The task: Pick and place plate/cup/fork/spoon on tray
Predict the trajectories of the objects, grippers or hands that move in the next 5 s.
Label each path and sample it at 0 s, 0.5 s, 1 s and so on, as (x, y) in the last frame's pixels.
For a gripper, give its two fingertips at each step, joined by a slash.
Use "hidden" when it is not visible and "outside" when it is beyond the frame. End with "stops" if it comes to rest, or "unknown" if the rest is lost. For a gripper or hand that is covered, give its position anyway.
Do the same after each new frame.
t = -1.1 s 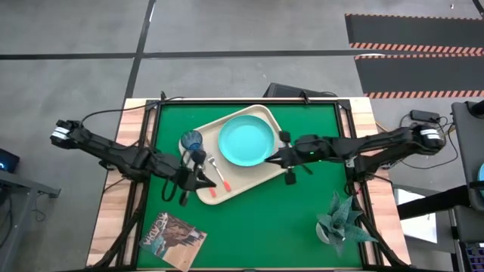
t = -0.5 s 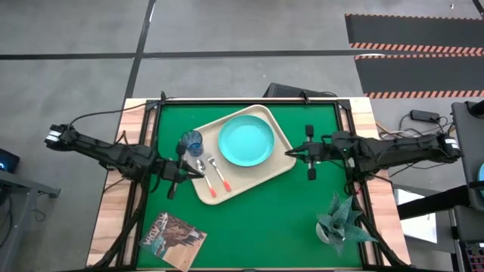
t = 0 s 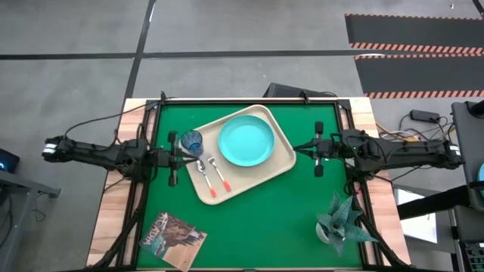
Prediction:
left gripper: (198, 159)/(198, 158) (194, 153)/(194, 152) (189, 147)/(189, 146) (187, 148)/(187, 147) (187, 148)/(187, 147) (189, 150)/(189, 149) (191, 153)/(191, 151) (193, 155)/(193, 153) (195, 156)/(195, 154) stops
right gripper: (293, 148)/(293, 150) (297, 147)/(297, 148) (302, 145)/(302, 147) (311, 143)/(311, 144) (320, 141)/(320, 143) (316, 145)/(316, 147) (311, 149)/(311, 151) (307, 153)/(307, 155) stops

